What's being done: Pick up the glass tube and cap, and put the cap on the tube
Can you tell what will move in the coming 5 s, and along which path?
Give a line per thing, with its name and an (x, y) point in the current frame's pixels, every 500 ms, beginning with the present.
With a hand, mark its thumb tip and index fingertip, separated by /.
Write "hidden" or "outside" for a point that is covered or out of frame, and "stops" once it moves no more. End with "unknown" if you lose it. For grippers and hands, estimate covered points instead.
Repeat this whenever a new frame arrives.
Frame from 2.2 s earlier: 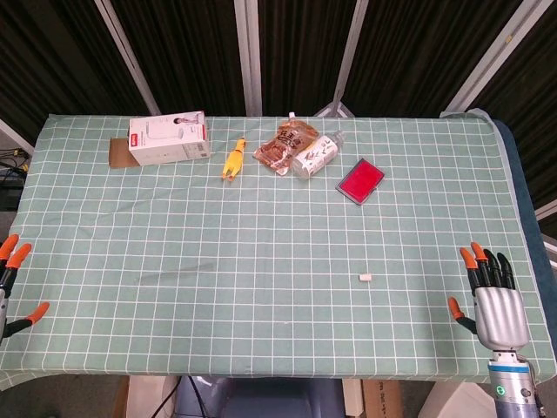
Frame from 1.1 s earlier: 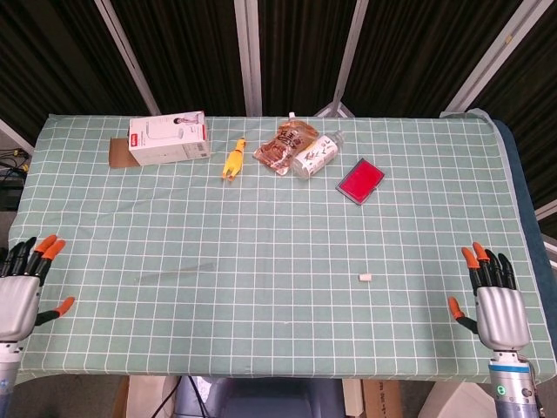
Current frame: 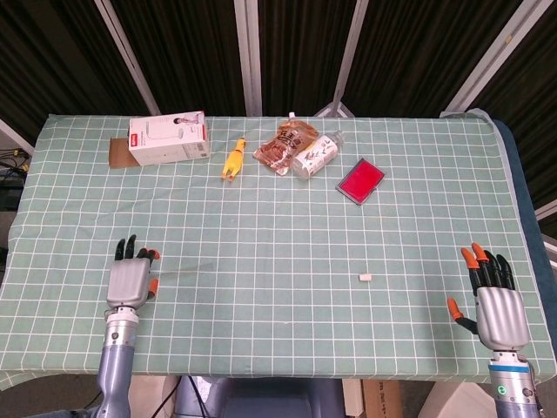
clear glass tube: (174, 273) (174, 273) (174, 272) (174, 271) (176, 266) (183, 252) (190, 237) (195, 225) (195, 225) (192, 222) (189, 222)
left robot hand: (156, 280)/(158, 257) (164, 281)/(165, 264) (167, 280)/(169, 265) (167, 279)/(169, 267) (171, 274)/(173, 262) (177, 260)/(183, 247) (181, 244)/(187, 232) (184, 231)/(190, 219) (184, 231)/(190, 218) (182, 227)/(187, 215) (179, 227)/(184, 215)
right robot hand: (450, 300)/(463, 249) (450, 300)/(463, 249) (450, 300)/(463, 249) (449, 300)/(462, 249) (449, 300)/(462, 249) (441, 300)/(451, 248) (409, 294)/(413, 254) (377, 288)/(374, 262) (373, 286)/(371, 266) (369, 285)/(367, 270) (369, 284)/(367, 271)

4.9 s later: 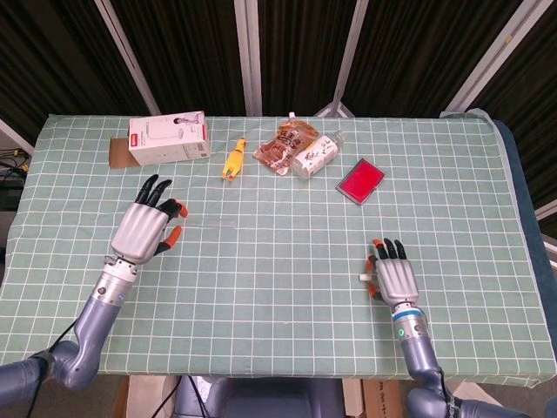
clear glass tube: (189, 222) (188, 222) (191, 222) (213, 228) (239, 232) (245, 233) (251, 237) (252, 237) (253, 238) (256, 239) (258, 239)
small white cap: (366, 278) (365, 278) (365, 273) (359, 242) (332, 224) (310, 226) (308, 225) (302, 225) stops
left robot hand: (179, 227)/(184, 215) (178, 228)/(184, 216) (182, 228)/(186, 216) (209, 235)/(212, 222) (235, 241)/(238, 229) (239, 242)/(243, 230) (245, 245)/(247, 233) (246, 245)/(249, 233) (248, 247)/(250, 234) (250, 248)/(253, 235) (252, 248)/(254, 236)
right robot hand: (369, 284)/(367, 271) (368, 282)/(368, 273) (368, 278)/(368, 267) (365, 247)/(365, 236) (339, 228)/(337, 216) (317, 229)/(311, 216) (315, 228)/(308, 215) (310, 229)/(304, 215) stops

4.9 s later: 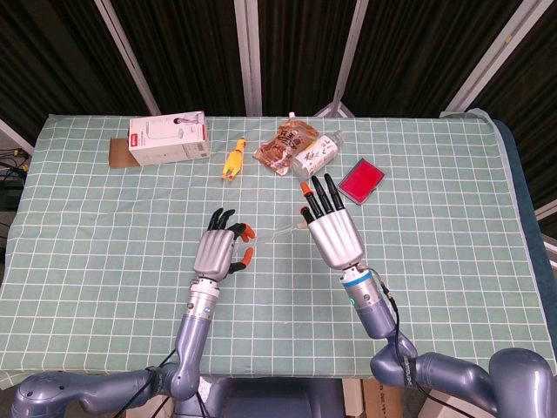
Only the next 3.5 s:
clear glass tube: (258, 239) (259, 239) (262, 240) (265, 240) (265, 239) (262, 238) (252, 238) (231, 245)
small white cap: (303, 225) (300, 227) (298, 228) (298, 230) (298, 230) (299, 230) (290, 234) (272, 245)
left robot hand: (252, 248)/(254, 236) (253, 249)/(255, 236) (256, 250)/(258, 238) (259, 250)/(261, 239) (260, 249)/(263, 238) (258, 247)/(261, 235) (242, 245)/(247, 234) (223, 251)/(228, 239)
right robot hand: (310, 229)/(304, 215) (307, 230)/(301, 216) (305, 232)/(299, 217) (305, 233)/(298, 219) (305, 233)/(297, 218) (319, 232)/(297, 193) (335, 227)/(317, 187) (343, 221)/(330, 179)

